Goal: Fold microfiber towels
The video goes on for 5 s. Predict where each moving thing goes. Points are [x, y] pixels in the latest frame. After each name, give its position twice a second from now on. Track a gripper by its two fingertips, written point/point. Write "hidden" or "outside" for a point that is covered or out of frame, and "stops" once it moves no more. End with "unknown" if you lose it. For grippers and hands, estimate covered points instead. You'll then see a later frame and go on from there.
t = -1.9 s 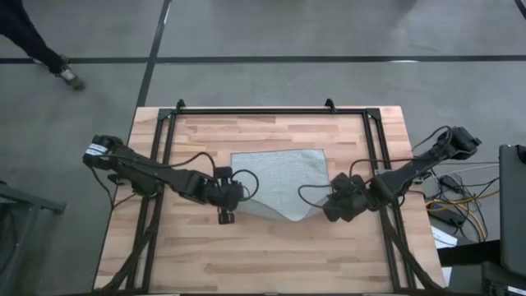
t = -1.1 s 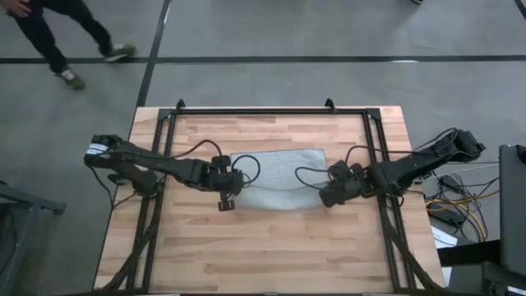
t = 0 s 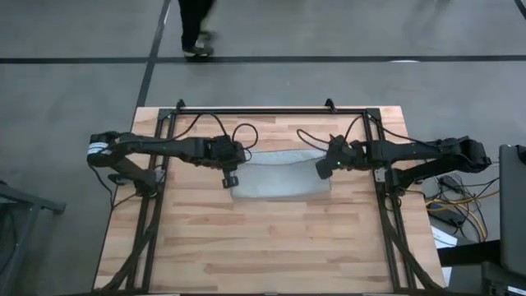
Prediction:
robot's left gripper: [237, 162]/[237, 162] [239, 157]/[239, 157] [237, 152]/[237, 152] [239, 151]/[239, 151] [237, 151]/[237, 152] stops
robot's right gripper: [327, 158]/[327, 158] [325, 147]/[325, 147] [326, 145]/[326, 145] [327, 144]/[327, 144] [327, 149]/[327, 149] [325, 150]/[325, 150] [324, 152]/[324, 152] [325, 154]/[325, 154] [326, 158]/[326, 158] [321, 154]/[322, 154] [321, 154]/[325, 151]

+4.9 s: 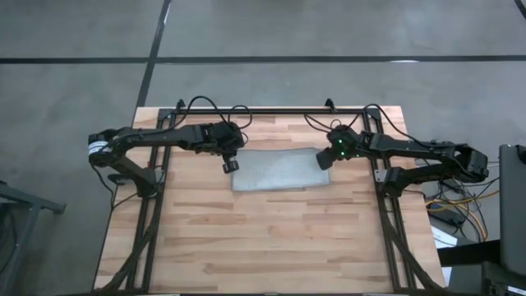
robot's right gripper: [320, 155]/[323, 153] [319, 152]/[324, 149] [316, 144]/[319, 142] stops

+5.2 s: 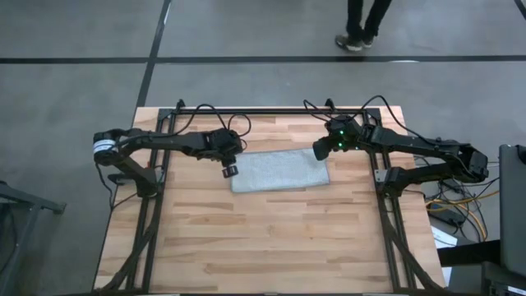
robot's left gripper: [233, 151]/[235, 156] [235, 152]/[237, 160] [233, 170]/[234, 177] [233, 171]/[233, 178] [226, 164]/[225, 172] [222, 164]/[224, 170] [223, 165]/[228, 168] [227, 169]/[234, 169] [232, 178]/[238, 177] [231, 177]/[237, 177] [238, 185]/[242, 189]

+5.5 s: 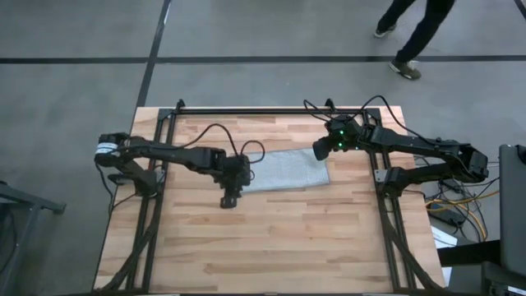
robot's right gripper: [314, 144]/[318, 141] [314, 144]/[318, 141] [313, 143]/[317, 141] [314, 161]/[316, 158] [321, 175]/[323, 172] [324, 177]/[325, 172] [323, 179]/[323, 175] [325, 183]/[324, 178] [327, 186]/[327, 181] stops

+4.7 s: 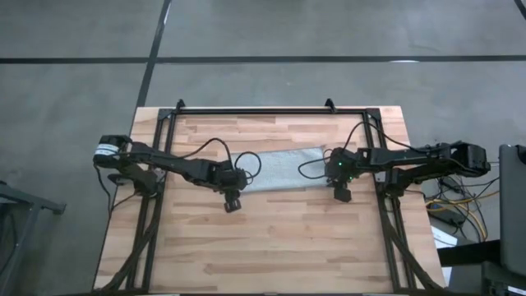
robot's left gripper: [239, 185]/[240, 192] [238, 187]/[238, 194] [234, 187]/[234, 194] [234, 188]/[235, 195] [234, 188]/[235, 195] [233, 188]/[234, 195] [232, 191]/[233, 192] [233, 191]/[233, 192] [235, 191]/[235, 191] [233, 190]/[233, 190] [234, 183]/[234, 183]
robot's right gripper: [327, 187]/[327, 183] [324, 186]/[324, 182] [324, 186]/[324, 182] [324, 189]/[324, 185] [325, 187]/[325, 183] [324, 188]/[324, 184] [318, 186]/[318, 184] [320, 185]/[320, 185] [320, 185]/[320, 185] [321, 179]/[321, 179] [321, 178]/[321, 178]

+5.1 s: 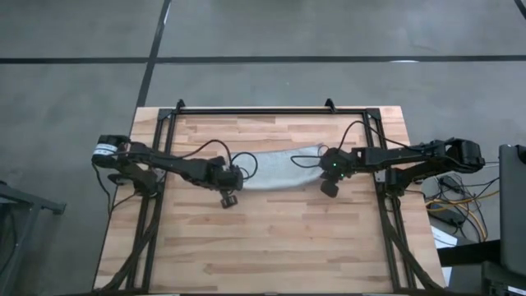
light gray microfiber towel: [278, 169] [277, 165] [277, 163] [278, 160] [276, 157] [274, 157] [274, 156] [274, 154] [275, 153] [275, 150] [275, 147]
robot's left gripper: [233, 182]/[233, 182] [232, 177]/[232, 177] [233, 172]/[233, 172] [232, 164]/[232, 164] [231, 159]/[231, 159] [229, 156]/[229, 156] [229, 153]/[229, 153] [229, 151]/[229, 151] [229, 151]/[229, 151] [228, 149]/[228, 149] [228, 141]/[228, 141]
robot's right gripper: [321, 177]/[321, 177] [319, 173]/[319, 173] [322, 168]/[322, 168] [320, 161]/[320, 161] [317, 155]/[317, 155] [315, 156]/[315, 156] [314, 150]/[314, 150] [315, 148]/[315, 148] [314, 146]/[314, 146] [312, 136]/[312, 136] [316, 138]/[316, 138]

